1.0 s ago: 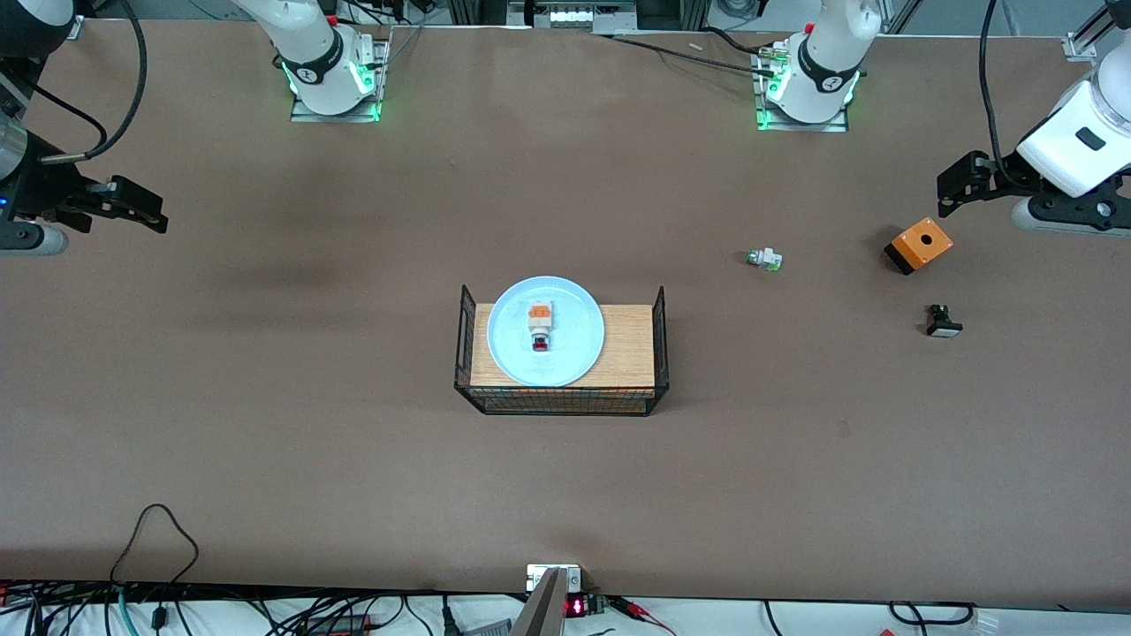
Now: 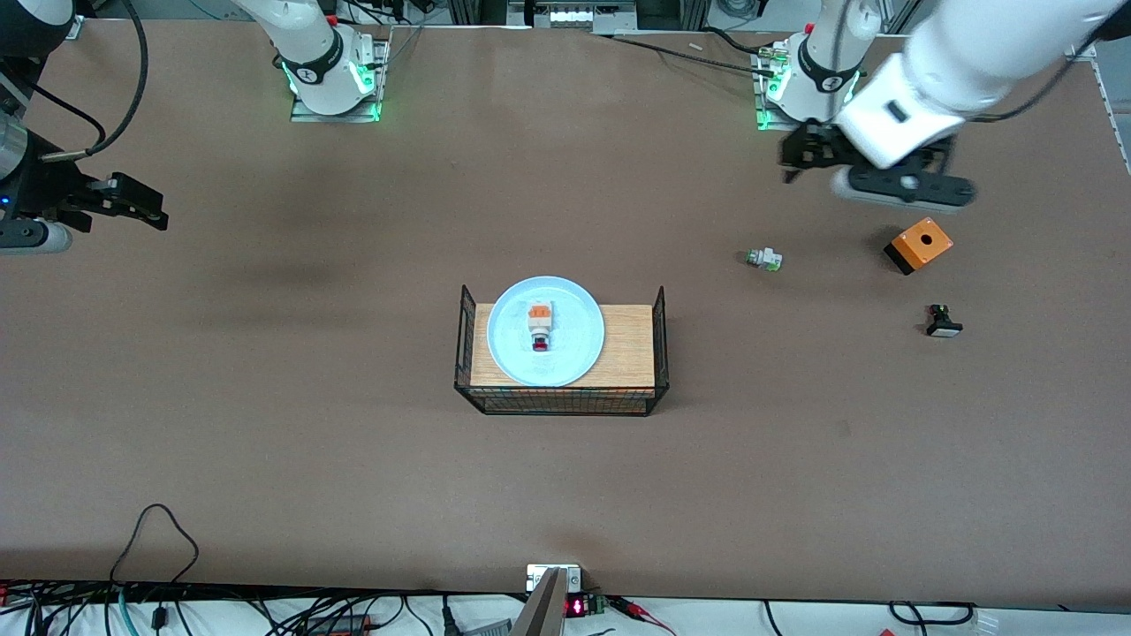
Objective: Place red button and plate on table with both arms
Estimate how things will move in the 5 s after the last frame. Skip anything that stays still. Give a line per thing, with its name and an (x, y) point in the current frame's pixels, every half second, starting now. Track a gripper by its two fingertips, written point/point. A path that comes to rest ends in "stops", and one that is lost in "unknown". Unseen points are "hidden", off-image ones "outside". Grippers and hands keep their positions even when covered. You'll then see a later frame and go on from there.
red push button: (541, 327) (541, 327) (541, 327) (541, 327) (541, 327) (581, 318) (639, 306) (687, 295) hidden hidden hidden
robot's left gripper: (788, 178)/(856, 188) (619, 207)/(682, 209) (512, 256)/(570, 261) (504, 303)/(559, 306) (516, 319)/(569, 319) (526, 323)/(552, 322) (552, 315)/(578, 313) (697, 288)/(726, 287) (821, 338)/(847, 342) (816, 375)/(837, 381) (806, 367)/(827, 373)
robot's right gripper: (92, 226)/(162, 224) (91, 226)/(162, 225) (97, 234)/(161, 233) (98, 235)/(163, 235) (100, 239)/(164, 239) (100, 244)/(164, 244) (134, 238)/(194, 248) (309, 206)/(362, 230) (449, 235)/(488, 271) (473, 261)/(506, 300) (484, 284)/(513, 323)

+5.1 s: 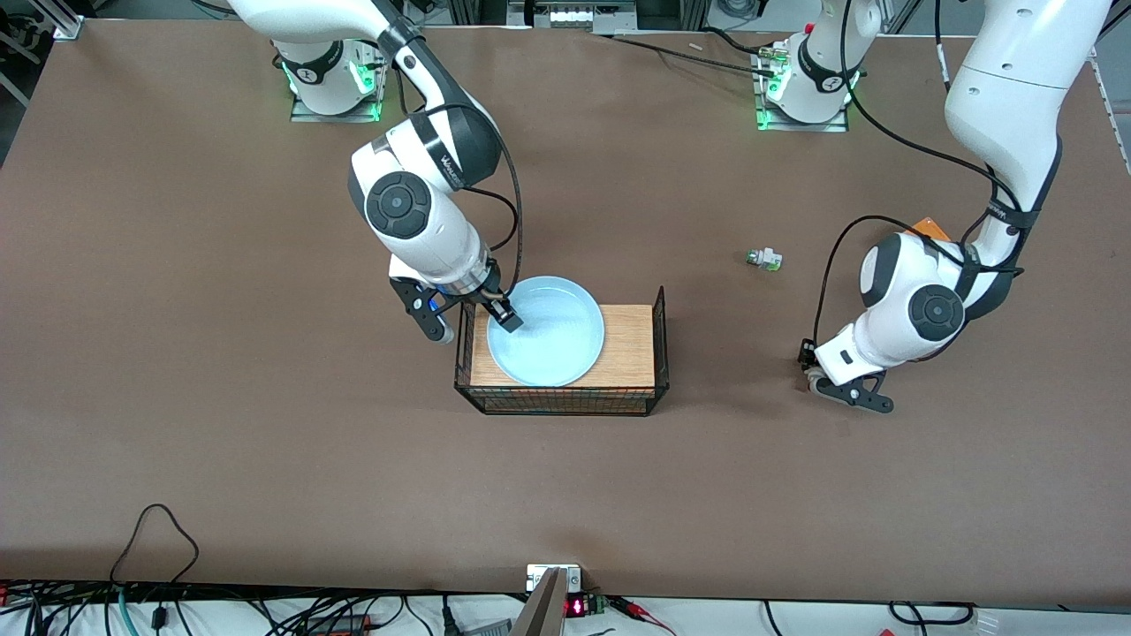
light blue plate: (544, 330) (546, 333) (556, 331) (562, 297) (492, 273) (379, 290) (281, 298) (285, 318) (306, 320) stops
robot's left gripper: (805, 366)/(829, 374) (818, 354)/(869, 369) (864, 303)/(924, 318) (896, 256)/(969, 266) (936, 234)/(1007, 237) (944, 219)/(1016, 225) (946, 218)/(1018, 226) (949, 217)/(1022, 224) (966, 218)/(1039, 223) stops
robot's right gripper: (486, 287)/(513, 322) (505, 296)/(514, 308) (522, 297)/(523, 298) (527, 256)/(528, 257) (462, 218)/(463, 219) (293, 275)/(294, 275) (217, 289)/(219, 289) (228, 317)/(230, 317) (248, 323)/(256, 322) (211, 301)/(258, 302) (172, 266)/(234, 272)

